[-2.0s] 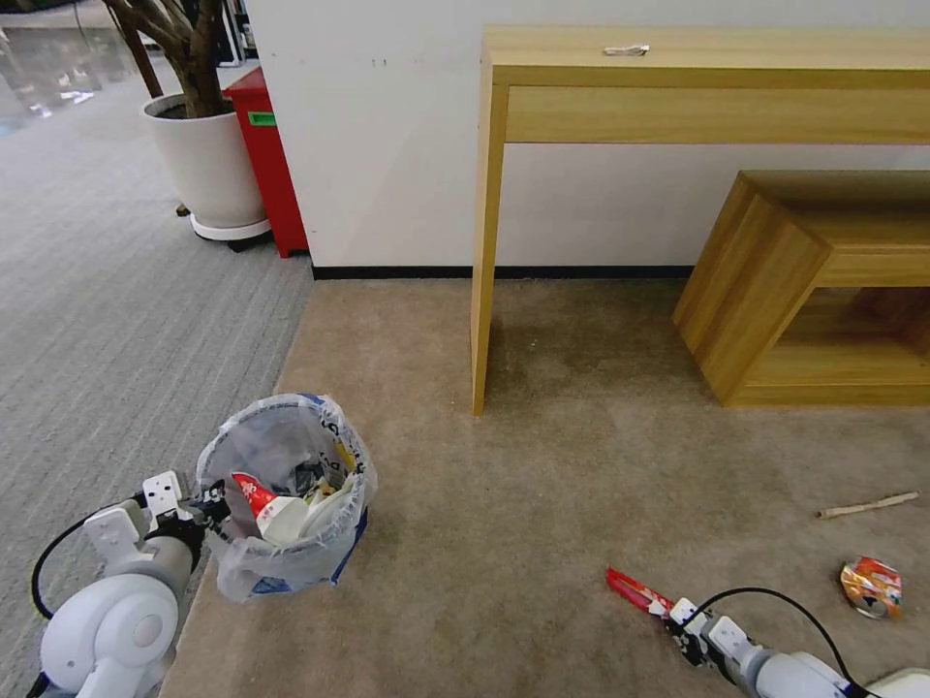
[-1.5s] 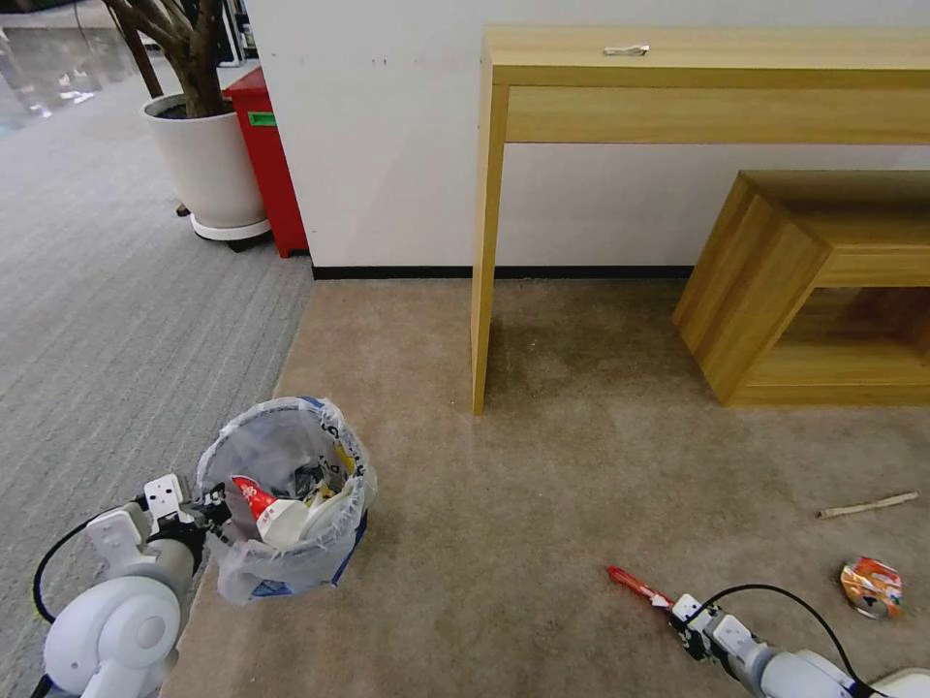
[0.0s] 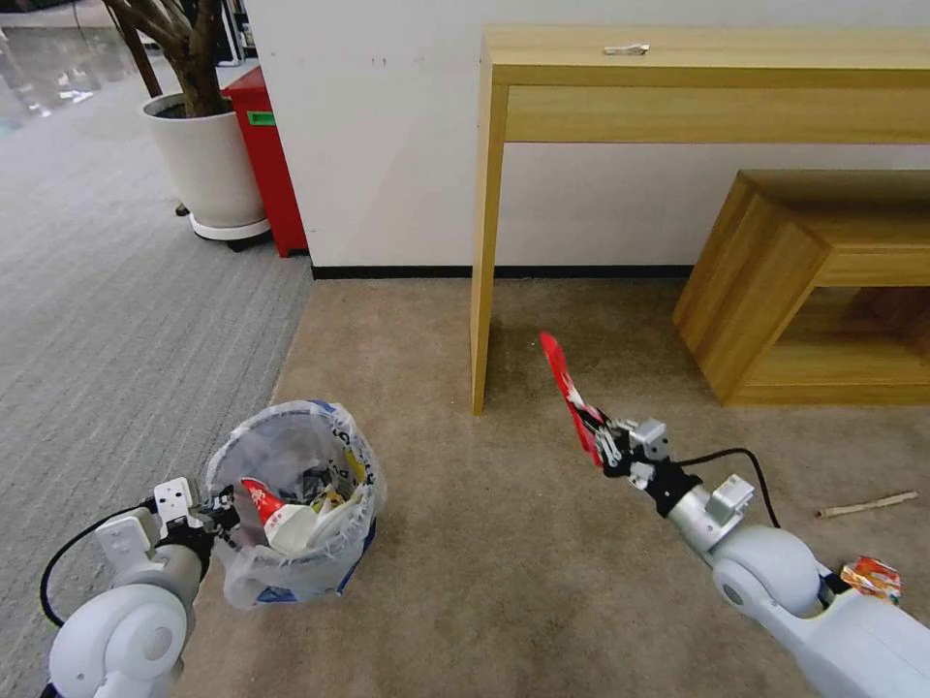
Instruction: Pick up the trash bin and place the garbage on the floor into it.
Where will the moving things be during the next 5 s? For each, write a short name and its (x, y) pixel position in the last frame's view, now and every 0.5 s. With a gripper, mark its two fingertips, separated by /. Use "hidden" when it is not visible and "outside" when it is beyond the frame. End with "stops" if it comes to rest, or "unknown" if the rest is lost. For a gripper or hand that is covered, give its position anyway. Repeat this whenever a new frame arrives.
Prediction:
trash bin with plastic liner: (296, 502) (311, 503) (325, 510) (339, 516) (330, 515) (320, 507) (316, 502) (323, 503) (329, 504) (335, 504) (340, 501)
red plastic wrapper: (573, 400) (517, 378) (457, 384) (397, 390) (317, 409) (307, 445) (297, 468) (288, 470) (278, 472) (275, 475) (288, 471)
robot's left gripper: (229, 491)/(230, 490) (247, 489)/(247, 489) (267, 495)/(267, 495) (275, 496)/(275, 496) (266, 495)/(266, 495) (261, 492)/(262, 492) (257, 485)/(257, 485) (262, 486)/(262, 486) (267, 488)/(267, 488) (271, 485)/(271, 485) (275, 482)/(276, 482)
robot's right gripper: (583, 413)/(583, 413) (513, 388)/(513, 388) (467, 394)/(467, 394) (404, 399)/(404, 399) (332, 420)/(332, 420) (321, 466)/(321, 466) (320, 481)/(320, 481) (305, 481)/(304, 481) (298, 475)/(298, 475) (292, 485)/(292, 486) (308, 479)/(307, 483)

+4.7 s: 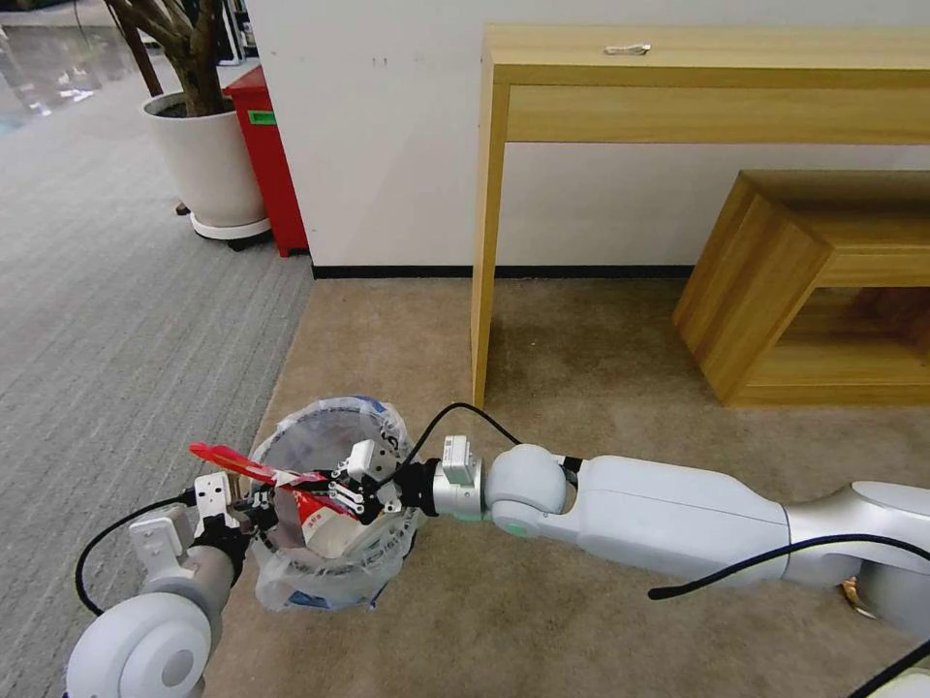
trash bin with plastic liner: (337, 503) (341, 500) (345, 501) (340, 508) (330, 514) (326, 511) (323, 508) (319, 511) (320, 504) (317, 492) (317, 493)
red plastic wrapper: (275, 477) (296, 467) (292, 482) (290, 488) (283, 493) (280, 491) (276, 489) (273, 492) (276, 487) (270, 479) (271, 480)
robot's left gripper: (273, 484)/(273, 484) (277, 481)/(278, 481) (281, 483)/(281, 483) (280, 488)/(280, 488) (262, 498)/(262, 498) (261, 497)/(262, 497) (257, 493)/(258, 493) (255, 492)/(255, 492) (255, 479)/(255, 479) stops
robot's right gripper: (294, 485)/(294, 485) (317, 471)/(311, 488) (330, 449)/(310, 506) (343, 426)/(318, 494) (400, 340)/(361, 393) (542, 304)/(489, 327) (653, 315)/(593, 326) (727, 352)/(662, 356) (784, 379)/(714, 372) (710, 398)/(647, 399) (618, 403)/(563, 421)

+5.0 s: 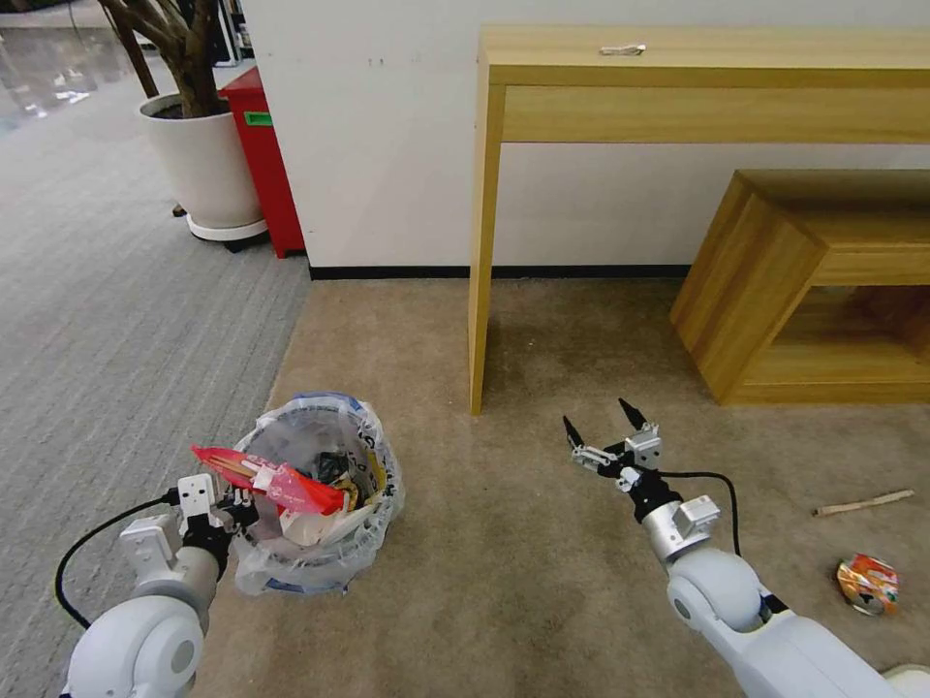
trash bin with plastic liner: (317, 493) (322, 497) (322, 497) (321, 496) (322, 497) (323, 497) (321, 494) (315, 487) (306, 475) (294, 463) (291, 462)
red plastic wrapper: (270, 480) (275, 484) (275, 485) (274, 485) (275, 485) (276, 486) (273, 483) (266, 477) (255, 467) (240, 457) (238, 455)
white slipper: (894, 689) (820, 652) (744, 599) (682, 555) (645, 531) (611, 515) (568, 498) (538, 490) stops
robot's left gripper: (252, 477)/(252, 477) (255, 480)/(255, 480) (257, 482)/(258, 482) (256, 482)/(256, 482) (256, 481)/(257, 481) (256, 481)/(257, 481) (255, 480)/(255, 480) (248, 473)/(248, 473) (242, 465)/(242, 465) (222, 451)/(223, 451) (219, 451)/(220, 451)
robot's right gripper: (618, 403)/(564, 421) (614, 409)/(560, 428) (617, 405)/(563, 424) (619, 401)/(564, 419) (627, 401)/(572, 418) (631, 400)/(576, 416) (634, 398)/(579, 414) (669, 379)/(610, 387) (710, 363)/(647, 362) (747, 361)/(679, 357) (734, 377)/(666, 374)

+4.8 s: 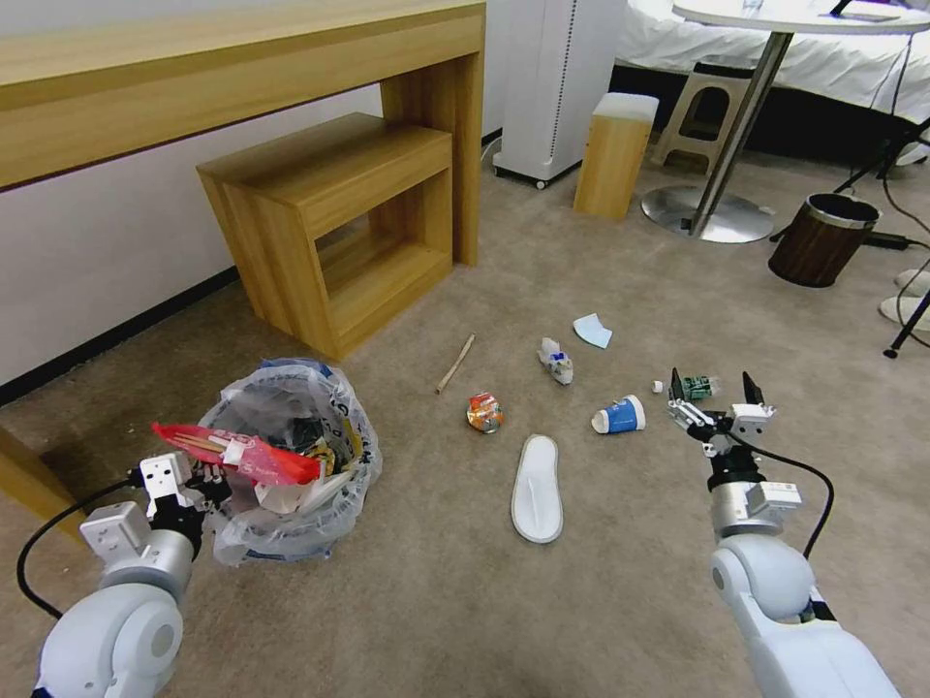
white slipper: (538, 490) (538, 490) (538, 495) (539, 507) (540, 521) (542, 535) (544, 550) (546, 560) stops
robot's right gripper: (744, 375)/(675, 371) (727, 378)/(659, 376) (730, 380)/(662, 378) (728, 380)/(660, 378) (726, 382)/(658, 380) (725, 384)/(657, 382) (724, 385)/(657, 383) (726, 389)/(660, 386) (716, 402)/(652, 401) (723, 399)/(660, 407) (687, 445)/(630, 456)

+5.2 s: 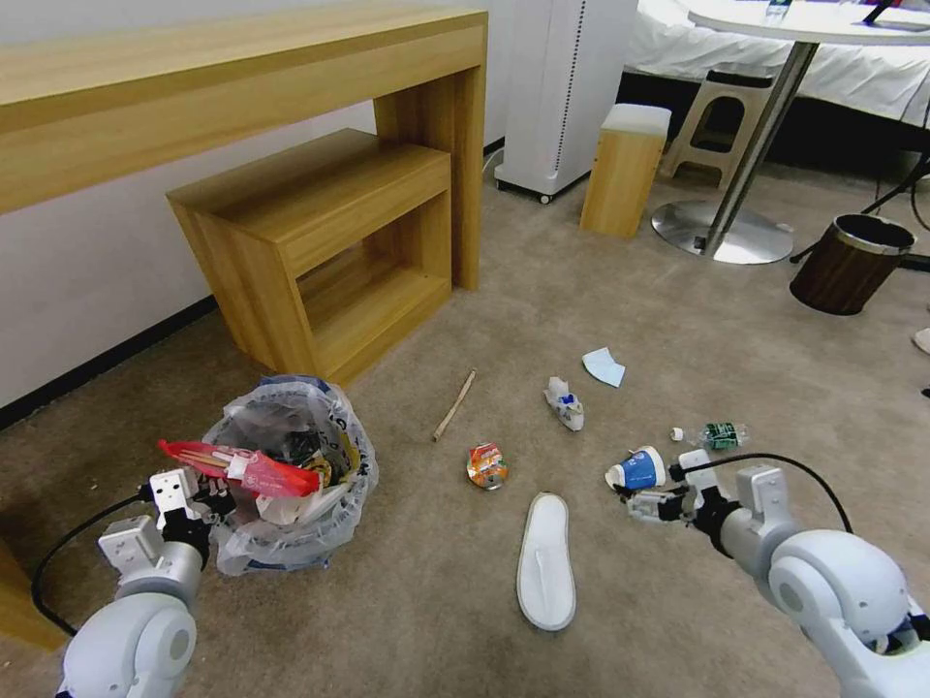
robot's right gripper: (670, 471)/(615, 486) (646, 501)/(593, 521) (628, 531)/(575, 554) (620, 547)/(568, 569) (593, 564)/(542, 588) (589, 569)/(540, 591) (586, 550)/(538, 569) (590, 538)/(543, 555) (594, 540)/(547, 556) (587, 546)/(540, 563) (584, 550)/(537, 569)

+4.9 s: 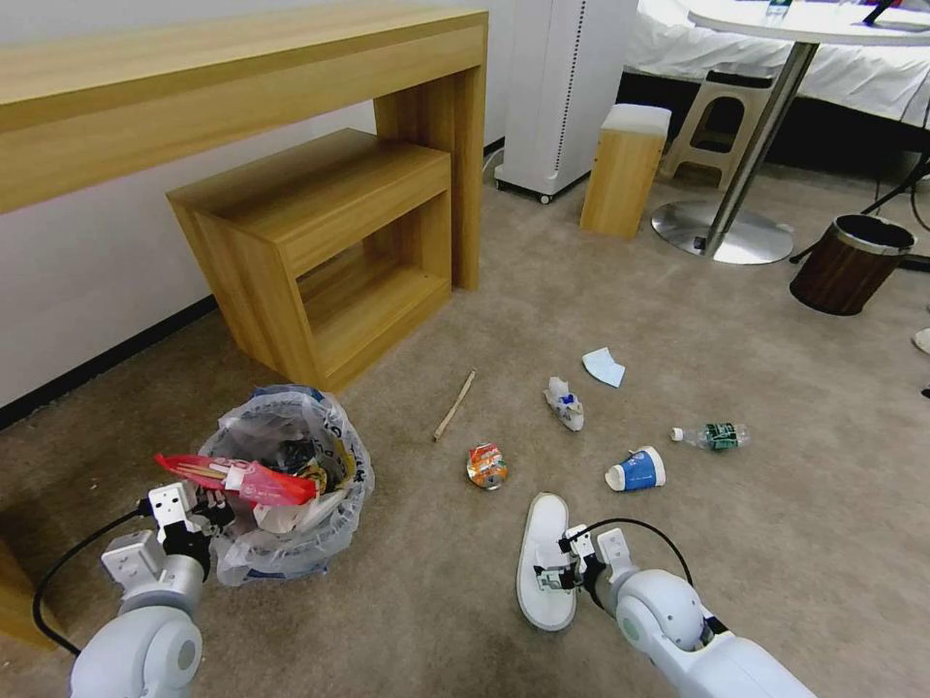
trash bin with plastic liner: (289, 484) (289, 481) (286, 481) (286, 481) (286, 481) (288, 478) (289, 478) (291, 478) (296, 486) (307, 496) (318, 506)
red plastic wrapper: (240, 480) (238, 478) (237, 477) (237, 477) (237, 477) (238, 476) (240, 476) (243, 476) (248, 483) (259, 490) (273, 499)
white slipper: (546, 563) (546, 563) (546, 563) (546, 563) (548, 563) (555, 557) (564, 554) (570, 547) (559, 500) (548, 464) (522, 409)
robot's left gripper: (220, 475)/(220, 475) (220, 473)/(220, 473) (218, 473)/(218, 473) (218, 473)/(218, 472) (218, 473)/(218, 472) (219, 470)/(219, 470) (221, 470)/(221, 470) (223, 471)/(224, 470) (228, 477)/(228, 476) (240, 484)/(240, 484) (255, 492)/(255, 492)
robot's right gripper: (582, 549)/(535, 568) (582, 545)/(535, 564) (576, 546)/(531, 564) (583, 551)/(538, 568) (584, 552)/(542, 568) (571, 555)/(555, 562) (564, 557)/(564, 557) (571, 552)/(571, 552) (566, 510)/(566, 510) (557, 476)/(557, 476) (531, 423)/(531, 423)

